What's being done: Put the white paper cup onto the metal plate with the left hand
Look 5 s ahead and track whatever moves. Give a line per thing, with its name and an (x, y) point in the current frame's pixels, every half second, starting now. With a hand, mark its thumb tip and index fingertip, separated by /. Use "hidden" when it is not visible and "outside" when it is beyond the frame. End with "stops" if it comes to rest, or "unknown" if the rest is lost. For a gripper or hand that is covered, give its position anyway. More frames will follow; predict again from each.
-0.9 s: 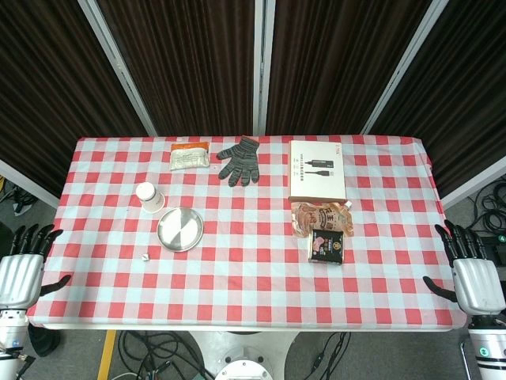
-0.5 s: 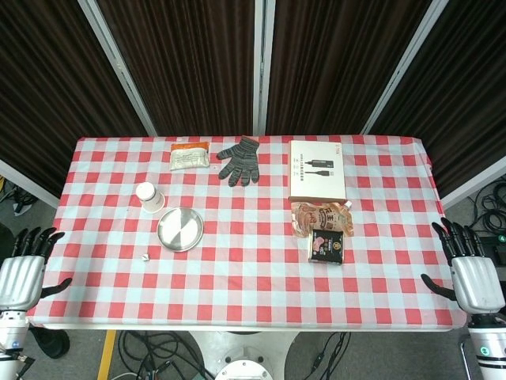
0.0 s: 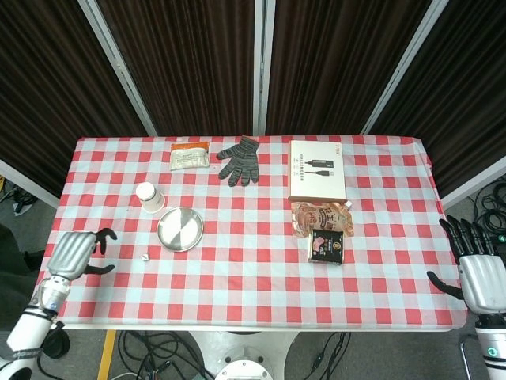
small white die: (145, 257) (145, 257) (145, 257) (157, 246) (176, 236) (179, 234) (179, 234) (179, 234) (179, 234) hidden hidden
white paper cup: (150, 197) (150, 197) (150, 197) (150, 197) (150, 197) (150, 197) (150, 197) (150, 197) (149, 199) (170, 218) (183, 228)
left robot hand: (113, 267)/(115, 238) (134, 264)/(136, 246) (146, 262)/(147, 252) (155, 251)/(157, 241) (173, 242)/(178, 222) (152, 221)/(148, 195) (147, 207)/(139, 179) (156, 205)/(148, 181) (153, 203)/(144, 184) (172, 225)/(168, 202) (185, 238)/(183, 215)
right robot hand: (429, 272)/(440, 220) (427, 271)/(438, 219) (426, 270)/(438, 218) (429, 272)/(440, 219) (434, 273)/(448, 220) stops

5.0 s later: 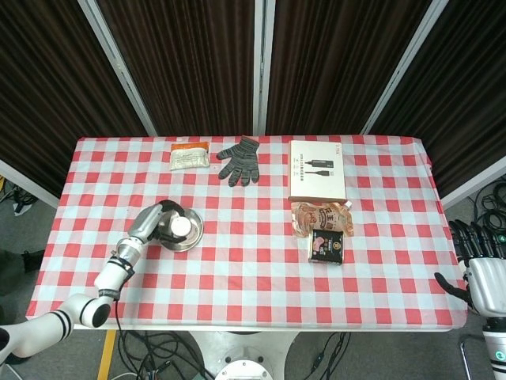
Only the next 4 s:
white paper cup: (183, 228) (178, 226) (172, 222) (174, 224) (171, 220) (167, 216) (176, 226) (176, 225) (169, 213)
left robot hand: (185, 238)/(183, 215) (181, 237)/(178, 213) (173, 229)/(169, 207) (176, 232)/(172, 209) (173, 228)/(169, 206) (169, 223)/(164, 202) (179, 236)/(176, 213) (179, 234)/(175, 211) (171, 221)/(165, 199)
right robot hand: (436, 274)/(450, 222) (435, 275)/(449, 223) (436, 276)/(451, 224) (432, 278)/(443, 226) (430, 279)/(440, 226) stops

